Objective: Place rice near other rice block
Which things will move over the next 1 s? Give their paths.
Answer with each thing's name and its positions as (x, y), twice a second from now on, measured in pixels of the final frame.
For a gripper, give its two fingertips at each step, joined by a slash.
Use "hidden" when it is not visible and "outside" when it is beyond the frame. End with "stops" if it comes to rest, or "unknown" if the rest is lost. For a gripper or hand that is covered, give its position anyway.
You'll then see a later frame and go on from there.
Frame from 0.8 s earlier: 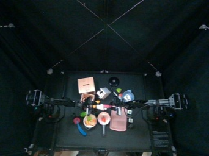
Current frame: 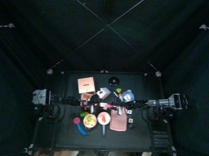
left gripper: (101, 103)/(101, 101) (104, 105)/(103, 98) (105, 106)/(104, 98)

